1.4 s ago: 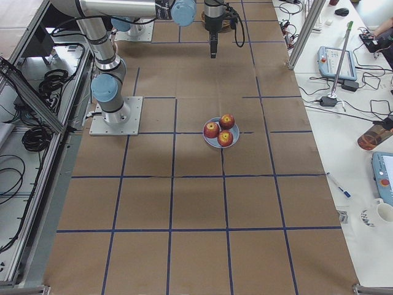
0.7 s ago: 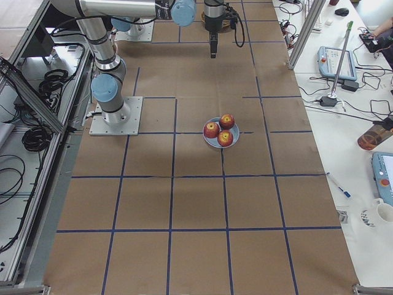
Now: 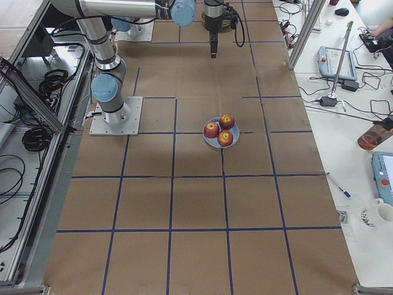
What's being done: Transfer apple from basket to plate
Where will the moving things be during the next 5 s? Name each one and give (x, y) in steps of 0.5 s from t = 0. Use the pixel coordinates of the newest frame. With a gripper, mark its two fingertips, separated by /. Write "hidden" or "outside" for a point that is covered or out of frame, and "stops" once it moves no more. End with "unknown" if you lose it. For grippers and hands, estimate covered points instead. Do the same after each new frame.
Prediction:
red-yellow apple: hidden hidden hidden hidden hidden hidden hidden (225, 23) (220, 40) (217, 56) (216, 61)
right gripper: outside outside outside (225, 20)/(225, 15) (225, 20)/(225, 16) (225, 22)/(225, 17) (225, 24)/(225, 19) (224, 26)/(224, 21) (219, 44)/(220, 39) (215, 60)/(216, 54) (215, 64)/(216, 59)

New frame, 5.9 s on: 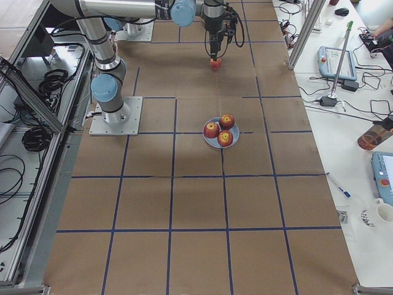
red-yellow apple: (216, 63) (216, 63) (216, 63) (216, 63) (216, 63) (216, 63) (216, 63) (216, 63) (216, 62) (220, 59) (224, 64)
left gripper: (214, 58)/(214, 54) (215, 54)/(215, 50) (216, 51)/(216, 47) (217, 47)/(217, 43) (218, 46)/(218, 43) (217, 55)/(217, 51) (217, 64)/(217, 58) (216, 66)/(216, 60) (217, 66)/(217, 60) (220, 64)/(220, 58) (226, 68)/(223, 62)

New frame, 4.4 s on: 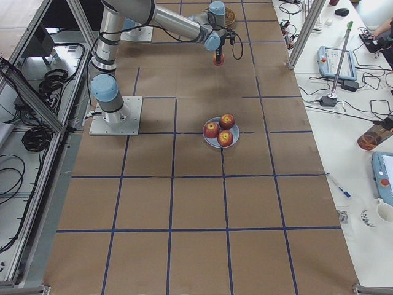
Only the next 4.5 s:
red-yellow apple: (219, 59) (223, 61) (224, 82) (225, 106) (225, 116) (224, 118) (223, 121) stops
left gripper: (219, 63)/(219, 57) (225, 66)/(223, 59) (227, 87)/(223, 80) (229, 111)/(223, 103) (230, 121)/(223, 113) (231, 123)/(222, 115) (232, 125)/(221, 117) (229, 114)/(219, 107) (221, 91)/(216, 85) (214, 68)/(212, 63)

